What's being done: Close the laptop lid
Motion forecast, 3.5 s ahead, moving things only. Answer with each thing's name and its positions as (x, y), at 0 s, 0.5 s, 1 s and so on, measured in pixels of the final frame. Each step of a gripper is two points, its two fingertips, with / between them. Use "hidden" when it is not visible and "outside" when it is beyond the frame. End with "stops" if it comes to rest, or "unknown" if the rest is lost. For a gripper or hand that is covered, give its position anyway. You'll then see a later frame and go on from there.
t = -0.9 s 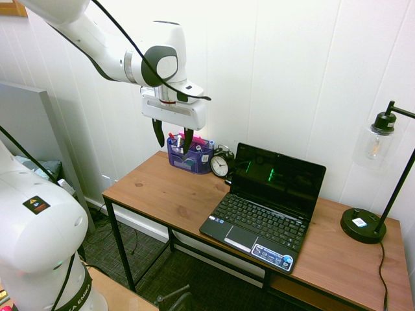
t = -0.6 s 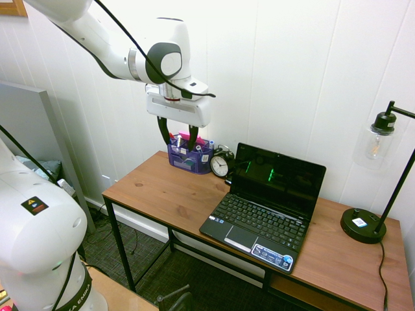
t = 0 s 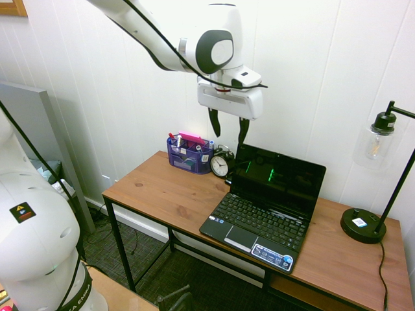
black laptop: (265, 207) (265, 207) (265, 207) (265, 208) (265, 208) (263, 211) (260, 220) (256, 229)
gripper: (244, 143)/(223, 135) (275, 143)/(255, 135) (285, 150)/(266, 139) (285, 156)/(274, 149) (281, 158)/(278, 156) (280, 166)/(280, 166) (275, 180)/(275, 180) (260, 203)/(260, 203)

